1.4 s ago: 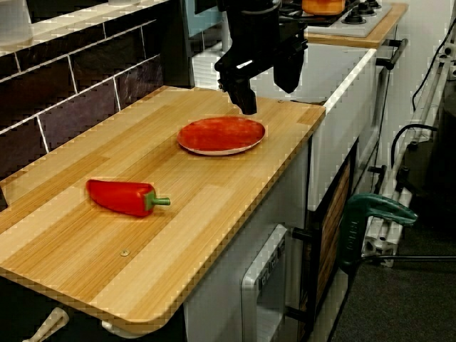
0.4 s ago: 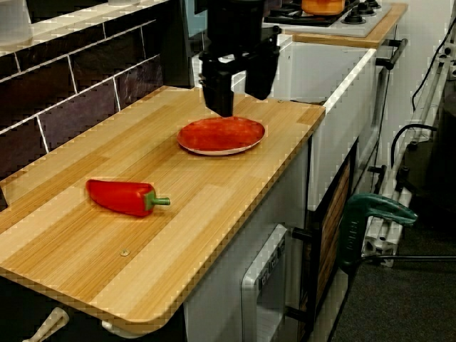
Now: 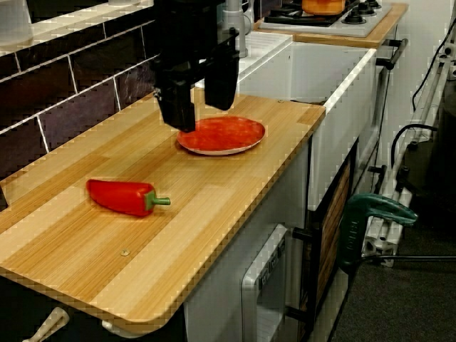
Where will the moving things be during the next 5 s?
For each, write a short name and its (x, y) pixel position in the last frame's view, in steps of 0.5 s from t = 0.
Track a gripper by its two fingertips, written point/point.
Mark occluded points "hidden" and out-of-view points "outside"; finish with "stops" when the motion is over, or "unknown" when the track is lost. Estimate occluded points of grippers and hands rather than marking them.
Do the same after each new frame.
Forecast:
red chili pepper: (125, 197) (125, 197) (125, 197) (125, 197) (125, 197) (125, 197) (125, 197) (125, 197) (125, 197) (139, 191) (154, 185)
black robot gripper: (187, 130)/(223, 109) (160, 151)/(197, 127) (134, 172)/(170, 145) (107, 193)/(144, 162) (118, 187)/(154, 157) (129, 179)/(165, 150) (112, 193)/(147, 162) (106, 202)/(140, 171) (100, 211)/(133, 180) (117, 203)/(145, 176) (134, 195)/(158, 172)

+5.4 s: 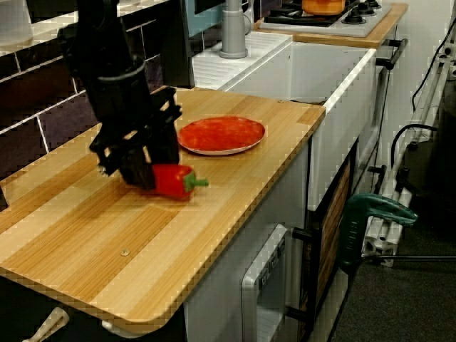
red chili pepper: (166, 180) (189, 157) (211, 135) (234, 112) (237, 114) (234, 122) (231, 131) (231, 134) stops
black robot gripper: (147, 188)/(167, 169) (171, 164)/(191, 147) (194, 140)/(215, 125) (217, 116)/(238, 103) (227, 113)/(249, 98) (234, 116)/(257, 97) (241, 119)/(265, 96) (231, 118)/(257, 97) (209, 116)/(239, 100) (210, 128)/(240, 111) (212, 135)/(243, 118)

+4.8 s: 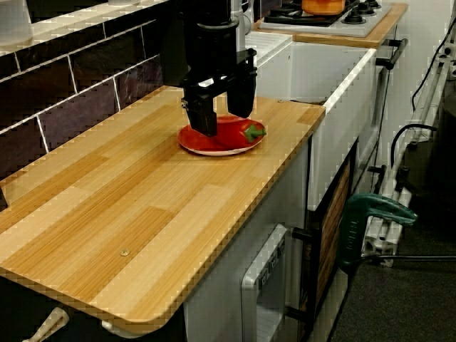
red chili pepper: (234, 133) (235, 133) (236, 133) (232, 134) (207, 138) (182, 142) (157, 145) (151, 161) (145, 176) (142, 188) (152, 188)
black robot gripper: (210, 135)/(242, 117) (215, 135)/(245, 119) (218, 138)/(243, 122) (213, 145)/(231, 128) (188, 149)/(207, 132) (163, 154)/(182, 135) (138, 158)/(158, 139) (127, 167)/(152, 143) (117, 176)/(146, 148) (110, 184)/(144, 152) (119, 188)/(154, 154)

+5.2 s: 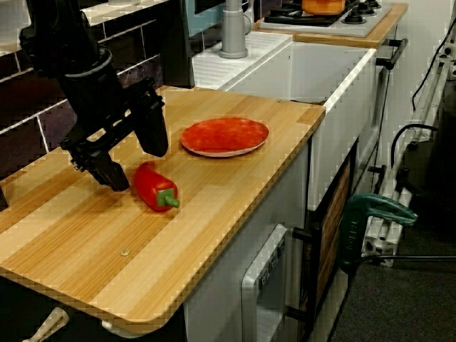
red chili pepper: (155, 188) (155, 188) (155, 188) (155, 188) (155, 188) (155, 188) (155, 188) (155, 187) (154, 186) (159, 180) (185, 158)
black robot gripper: (123, 190)/(158, 155) (121, 178)/(165, 152) (122, 168)/(172, 148) (127, 160)/(177, 143) (132, 152)/(183, 139) (129, 166)/(180, 154) (120, 183)/(168, 170) (120, 188)/(161, 175) (125, 186)/(158, 174) (135, 180)/(161, 169) (162, 158)/(186, 149)

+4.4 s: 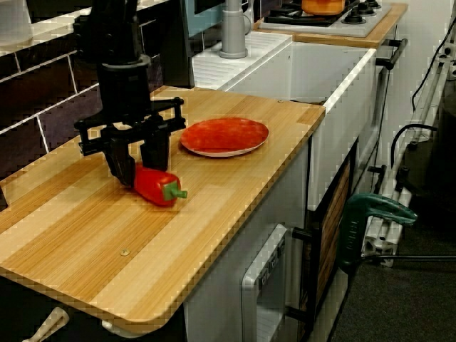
red chili pepper: (154, 185) (180, 163) (205, 141) (231, 119) (227, 120) (215, 127) (204, 134) (199, 137) stops
black robot gripper: (130, 185)/(156, 172) (157, 162)/(181, 153) (184, 140)/(206, 134) (210, 118)/(232, 114) (211, 117)/(236, 111) (205, 122)/(234, 113) (198, 126)/(233, 114) (191, 131)/(227, 117) (183, 136)/(219, 122) (175, 141)/(211, 127) (175, 144)/(209, 129)

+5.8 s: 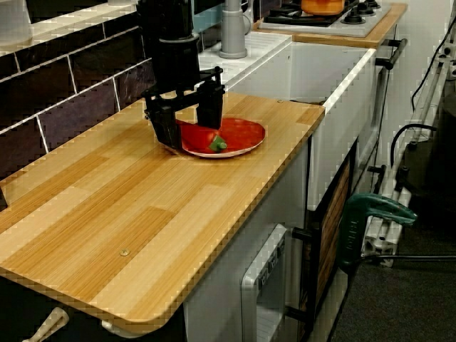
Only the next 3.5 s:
red chili pepper: (199, 137) (204, 130) (209, 124) (208, 121) (183, 134) (159, 146) (160, 159) (165, 170)
red plate: (222, 138) (229, 139) (237, 141) (244, 143) stops
black robot gripper: (177, 150)/(209, 131) (183, 143)/(210, 126) (188, 136)/(212, 121) (188, 133)/(208, 119) (162, 146)/(183, 130) (137, 160)/(158, 141) (134, 167)/(155, 145) (135, 172)/(158, 146)

